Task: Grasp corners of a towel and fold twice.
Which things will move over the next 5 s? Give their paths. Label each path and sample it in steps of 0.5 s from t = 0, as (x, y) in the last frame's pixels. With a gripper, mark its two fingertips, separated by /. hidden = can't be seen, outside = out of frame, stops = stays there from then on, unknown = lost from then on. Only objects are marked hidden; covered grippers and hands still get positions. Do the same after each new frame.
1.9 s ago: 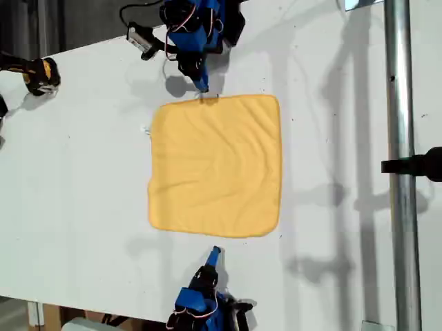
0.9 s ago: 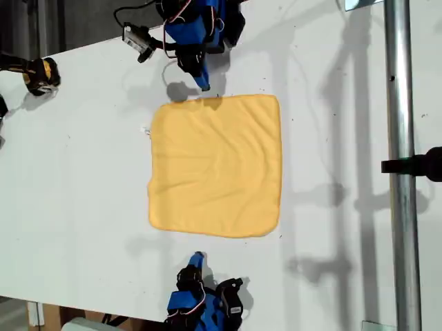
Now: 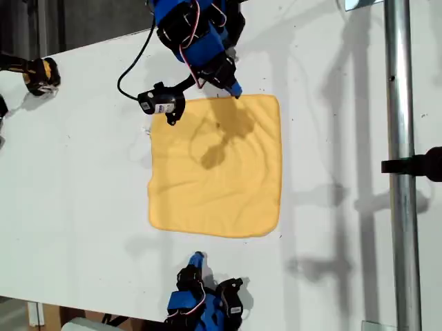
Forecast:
robot's left gripper: (199, 251)/(200, 252) (199, 251)/(200, 252) (199, 251)/(200, 252) (199, 251)/(200, 252) (199, 251)/(200, 252) (199, 251)/(200, 252) (200, 251)/(200, 251) (206, 242)/(206, 242) (230, 235)/(230, 235) (241, 237)/(231, 243) (252, 232)/(239, 241)
robot's right gripper: (232, 94)/(232, 94) (240, 93)/(257, 101) (242, 95)/(261, 110) (252, 93)/(267, 108) (257, 97)/(272, 111) (257, 103)/(261, 107) (258, 106)/(258, 106) stops

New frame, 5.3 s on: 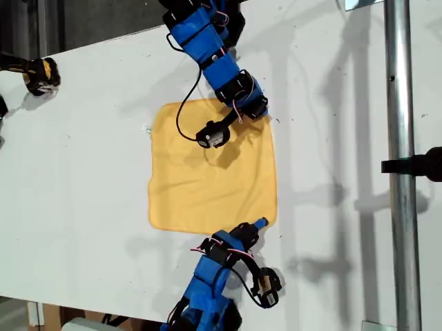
yellow towel: (213, 167) (213, 167) (212, 167) (214, 168) (208, 169) (199, 169) (187, 170) (156, 168) (156, 167) (166, 168) (170, 168)
robot's left gripper: (254, 230)/(242, 239) (255, 231)/(243, 242) (261, 228)/(260, 230) (264, 229)/(264, 230) (266, 233)/(265, 234) (224, 226)/(224, 226) (179, 225)/(179, 225) (135, 228)/(135, 228) (129, 229)/(128, 230) (159, 229)/(158, 230) (176, 228)/(176, 229)
robot's right gripper: (258, 106)/(258, 107) (258, 107)/(258, 107) (259, 107)/(259, 107) (259, 106)/(259, 107) (261, 113)/(262, 113) (211, 124)/(211, 124) (159, 119)/(159, 119) (113, 110)/(113, 110) (105, 107)/(105, 107) (144, 109)/(144, 109) (171, 106)/(171, 106)

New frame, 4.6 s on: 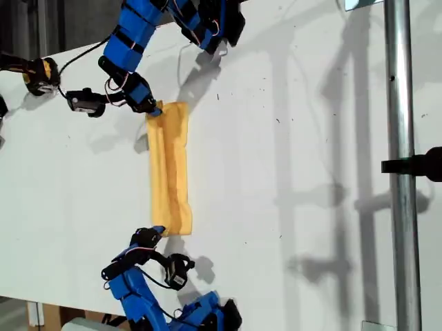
yellow towel: (169, 168) (170, 168) (171, 168) (171, 169) (171, 169) (171, 169) (171, 169) (171, 171) (174, 158) (185, 137) (186, 144)
robot's left gripper: (162, 229)/(162, 230) (179, 228)/(179, 229) (182, 231)/(180, 237) (168, 245)/(166, 263) (193, 251)/(192, 256) (212, 247)/(211, 248) (215, 248)/(215, 248) (216, 248)/(216, 249) (217, 249)/(217, 249) stops
robot's right gripper: (151, 108)/(151, 108) (173, 106)/(173, 107) (179, 101)/(180, 108) (167, 82)/(169, 98) (179, 71)/(177, 80) (185, 81)/(181, 99) (167, 93)/(165, 116) (168, 104)/(169, 123) (167, 108)/(167, 108) (189, 71)/(190, 72) (186, 105)/(187, 106)

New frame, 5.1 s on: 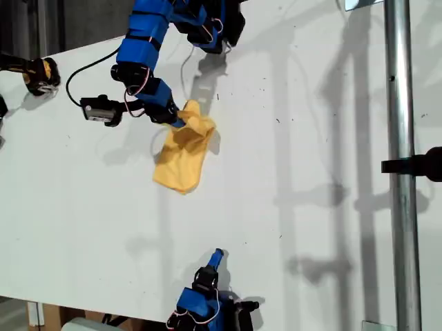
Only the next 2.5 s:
yellow towel: (185, 149) (183, 154) (182, 156) stops
robot's right gripper: (178, 118)/(178, 119) (161, 151)/(161, 152) (164, 164)/(164, 166) (139, 166)/(139, 184) (176, 102)/(175, 108) (204, 83)/(200, 90)

